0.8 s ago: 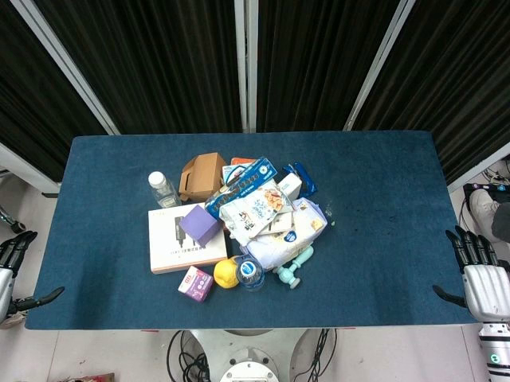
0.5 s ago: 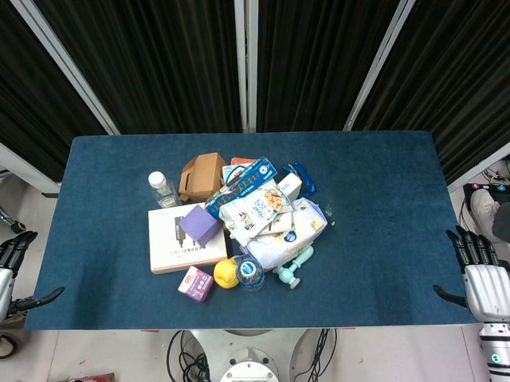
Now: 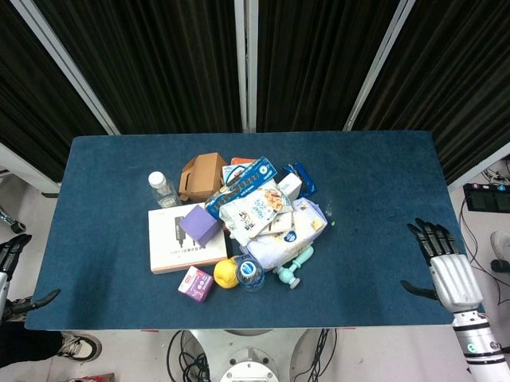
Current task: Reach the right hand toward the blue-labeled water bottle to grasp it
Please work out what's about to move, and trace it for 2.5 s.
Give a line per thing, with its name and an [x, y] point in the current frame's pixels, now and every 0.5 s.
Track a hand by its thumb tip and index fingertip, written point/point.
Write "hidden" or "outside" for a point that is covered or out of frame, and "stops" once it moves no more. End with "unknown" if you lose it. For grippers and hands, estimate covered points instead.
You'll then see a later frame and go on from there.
left robot hand: [60, 290]/[31, 236] [59, 293]/[29, 238] [56, 293]/[27, 239] [54, 294]/[23, 241] stops
right robot hand: [401, 282]/[408, 224] [320, 289]/[306, 234] [279, 293]/[254, 240] [262, 291]/[236, 243] [259, 287]/[237, 250] [259, 285]/[241, 256]

